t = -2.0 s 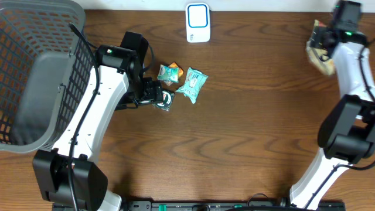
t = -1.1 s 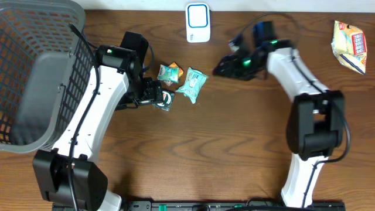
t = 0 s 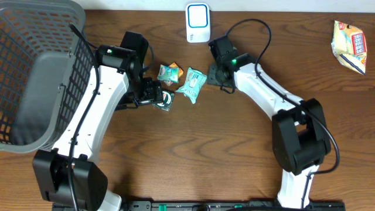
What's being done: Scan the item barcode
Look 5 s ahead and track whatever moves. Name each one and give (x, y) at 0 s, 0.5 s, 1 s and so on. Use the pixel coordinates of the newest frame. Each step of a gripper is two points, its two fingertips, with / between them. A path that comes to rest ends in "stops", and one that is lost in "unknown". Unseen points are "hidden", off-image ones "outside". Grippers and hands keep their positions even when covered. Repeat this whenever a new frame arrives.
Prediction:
light teal wipes packet: (192, 84) (191, 85) (221, 91) hidden hidden hidden (217, 84) (222, 103) (228, 106) (230, 101) (228, 75)
robot's right gripper: (214, 79)/(226, 81) (194, 83)/(204, 86) (226, 86)/(238, 89) (221, 77)/(236, 78) (215, 92)/(230, 91) (223, 94)/(225, 94) (217, 85)/(217, 85) (232, 103)/(239, 107) (238, 92)/(250, 97) (228, 100)/(234, 102) (222, 85)/(222, 85)

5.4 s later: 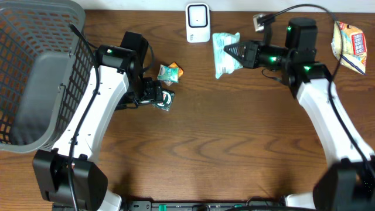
light teal wipes packet: (227, 55) (215, 62) (206, 71) (208, 72) (215, 77) (241, 97) (244, 100) (245, 101) (245, 101) (237, 91) (205, 30)
robot's right gripper: (226, 47)/(226, 47) (203, 61)/(203, 61) (204, 65)/(204, 65) (207, 66)/(207, 66) (212, 68)/(212, 68) (250, 86)/(250, 86) (237, 100)/(244, 98) (214, 96)/(232, 91) (237, 97)/(257, 96) (241, 98)/(243, 97) (200, 32)/(203, 32)

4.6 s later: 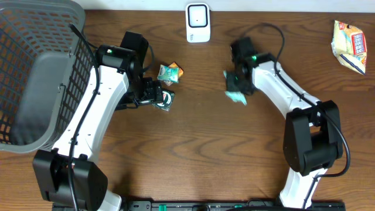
light teal wipes packet: (236, 88) (197, 15) (193, 5) hidden hidden (305, 40) (328, 59) (323, 61) stops
robot's right gripper: (233, 83)/(236, 83) (196, 22)/(199, 22) (194, 9)/(197, 9) (201, 9)/(204, 8) (207, 16)/(210, 15) (298, 33)/(302, 32) (328, 53)/(350, 56) (271, 50)/(286, 57) (202, 59)/(217, 62) (168, 61)/(183, 58) (168, 71)/(182, 67)

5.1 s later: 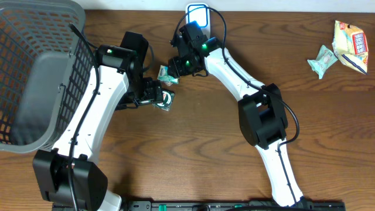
small green tissue pack: (168, 74) (172, 77) (178, 84) (179, 84) (179, 84) (179, 84) (179, 84) (182, 102) (182, 104) (183, 104) (198, 95)
small orange tissue pack: (172, 73) (172, 73) (171, 73) (171, 73) (171, 73) (171, 73) (171, 73) (180, 83) (180, 84) stops
robot's right gripper: (170, 72)/(181, 69) (183, 77)/(183, 77) (199, 85)/(207, 82) (173, 68)/(187, 58) (183, 93)/(193, 86) (185, 83)/(185, 83) (173, 61)/(173, 61) (194, 102)/(194, 102) (182, 97)/(201, 89) (183, 104)/(191, 102) (197, 103)/(197, 103)

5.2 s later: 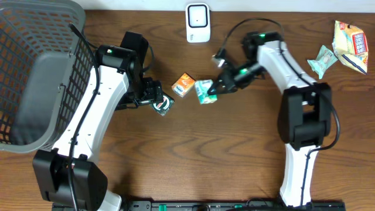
small green tissue pack: (206, 91) (213, 94) (211, 96) (208, 96) (206, 97) (204, 96) (203, 92) (202, 87) stops
robot's right gripper: (210, 93)/(210, 93) (217, 98)/(217, 98) (215, 98)/(215, 98) (210, 99)/(210, 99) (209, 100)/(209, 100) (207, 98)/(207, 98) (206, 96)/(206, 96) (204, 87)/(204, 87) stops

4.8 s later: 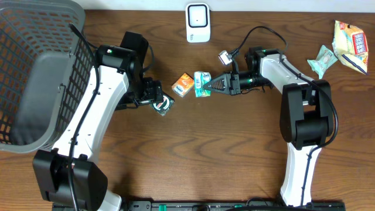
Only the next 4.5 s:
robot's right gripper: (204, 86)/(204, 86) (204, 88)/(204, 88) (202, 90)/(202, 90) (202, 90)/(202, 90) (198, 97)/(198, 97) (214, 67)/(214, 67) (212, 19)/(212, 19) (204, 5)/(204, 5) (206, 12)/(206, 12) (233, 20)/(233, 20)

